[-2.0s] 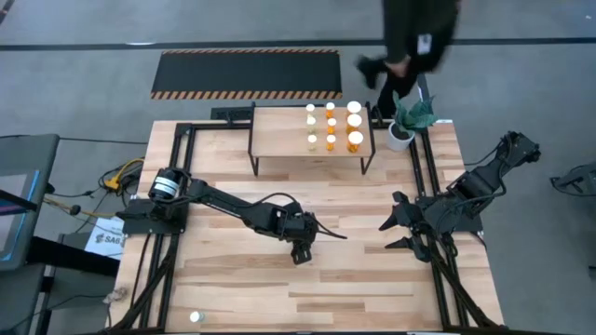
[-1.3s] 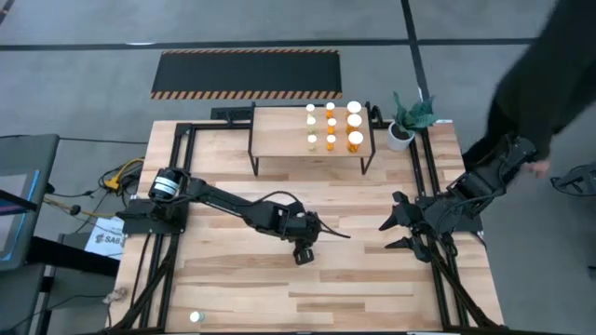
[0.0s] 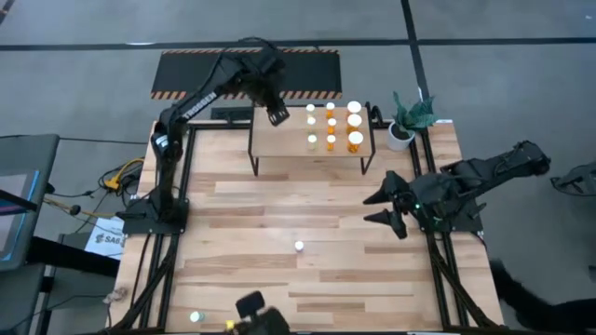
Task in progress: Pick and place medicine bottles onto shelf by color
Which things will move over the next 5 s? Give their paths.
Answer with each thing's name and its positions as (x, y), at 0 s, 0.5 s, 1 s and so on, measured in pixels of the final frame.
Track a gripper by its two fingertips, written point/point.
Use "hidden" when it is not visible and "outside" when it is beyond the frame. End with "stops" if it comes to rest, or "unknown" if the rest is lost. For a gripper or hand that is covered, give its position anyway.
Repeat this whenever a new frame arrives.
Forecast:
robot's left gripper: (280, 106)/(283, 111) (284, 105)/(286, 110) (285, 103)/(287, 108) (285, 107)/(287, 112) (288, 109)/(290, 115) (287, 108)/(291, 118) (278, 95)/(285, 110) (291, 176)/(288, 191) (305, 231)/(300, 250) (300, 239)/(296, 256) (305, 236)/(301, 253)
robot's right gripper: (364, 221)/(364, 205) (359, 207)/(361, 193) (360, 210)/(361, 194) (360, 211)/(361, 196) (360, 211)/(361, 196) (361, 213)/(361, 198) (362, 215)/(361, 200) (365, 222)/(363, 206) (376, 243)/(370, 225) (379, 248)/(372, 229) (376, 243)/(370, 225)

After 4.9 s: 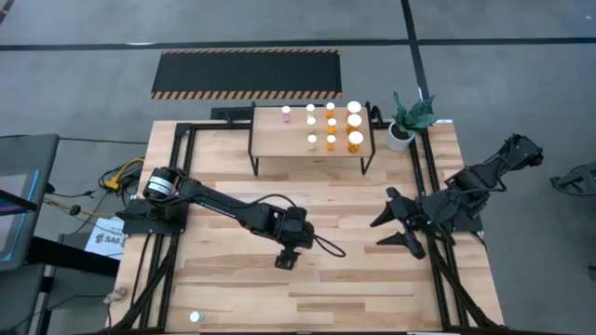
robot's left gripper: (304, 236)/(300, 253) (305, 241)/(301, 255) (303, 243)/(301, 252) (303, 244)/(301, 250) (305, 200)/(305, 208) (287, 135)/(289, 141) (285, 121)/(286, 127) stops
robot's right gripper: (377, 244)/(371, 226) (376, 243)/(370, 225) (376, 243)/(370, 225) (376, 243)/(370, 225) (376, 243)/(370, 225) (368, 230)/(365, 213) (358, 206)/(358, 191) (356, 199)/(357, 184) stops

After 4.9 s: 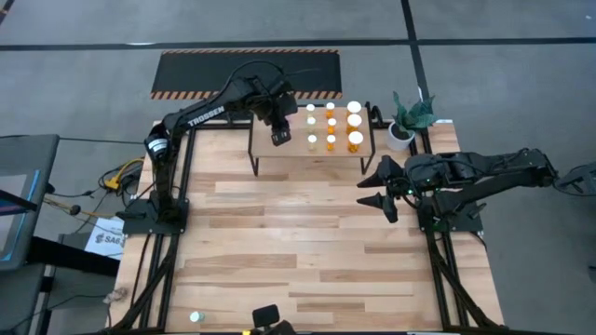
robot's left gripper: (287, 124)/(288, 130) (285, 123)/(288, 130) (286, 121)/(288, 129) (281, 137)/(283, 144) (249, 224)/(249, 233) (213, 308)/(210, 325) (203, 309)/(192, 329) (200, 308)/(189, 326) (202, 309)/(192, 323) (199, 313)/(192, 324) (199, 315)/(193, 324)
robot's right gripper: (356, 201)/(357, 186) (356, 201)/(357, 186) (356, 201)/(357, 186) (358, 206)/(357, 190) (369, 233)/(364, 215) (363, 248)/(357, 229) (344, 251)/(342, 234) (337, 247)/(336, 231) stops

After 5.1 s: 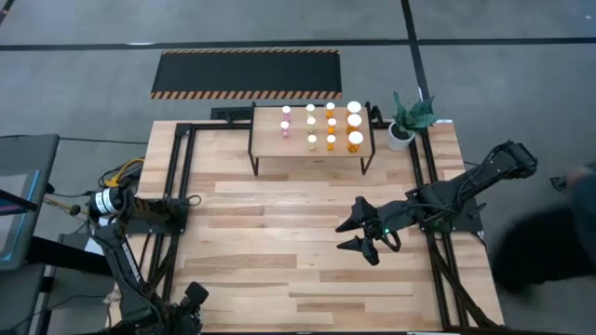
teal medicine bottle: (197, 316) hidden hidden (275, 178) (281, 153) (283, 144) (283, 144) (282, 144) hidden hidden hidden
robot's left gripper: (199, 316)/(193, 324) (208, 312)/(204, 318) (234, 277)/(231, 284) (274, 193)/(273, 200) (284, 145)/(285, 152) (282, 137)/(282, 143) (284, 139)/(285, 145) stops
robot's right gripper: (337, 247)/(336, 230) (337, 247)/(336, 230) (340, 251)/(338, 234) (344, 247)/(342, 231) (341, 236)/(340, 220) (340, 232)/(340, 216) (338, 229)/(339, 214) (338, 229)/(339, 214) (337, 227)/(338, 211) stops

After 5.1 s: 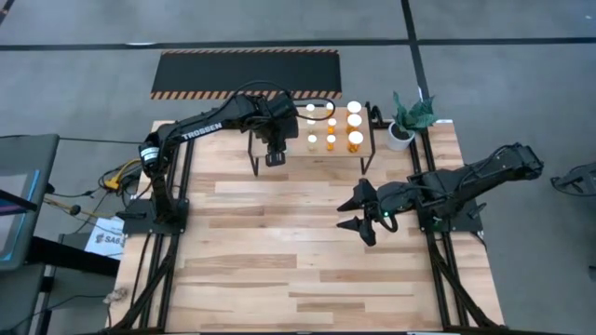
robot's left gripper: (284, 142)/(284, 148) (284, 138)/(285, 149) (291, 127)/(293, 141) (273, 127)/(275, 141) (237, 155)/(238, 164) (235, 173)/(235, 178) (216, 167)/(216, 168) (223, 178)/(223, 178) (228, 183)/(228, 183) (233, 190)/(233, 190) (233, 190)/(233, 190)
robot's right gripper: (336, 225)/(337, 209) (336, 225)/(337, 209) (337, 227)/(337, 211) (334, 225)/(335, 211) (344, 185)/(344, 178) (361, 180)/(361, 179) (377, 182)/(377, 182) (376, 189)/(376, 189) (372, 191)/(372, 190) (372, 183)/(372, 183) (372, 183)/(372, 183)

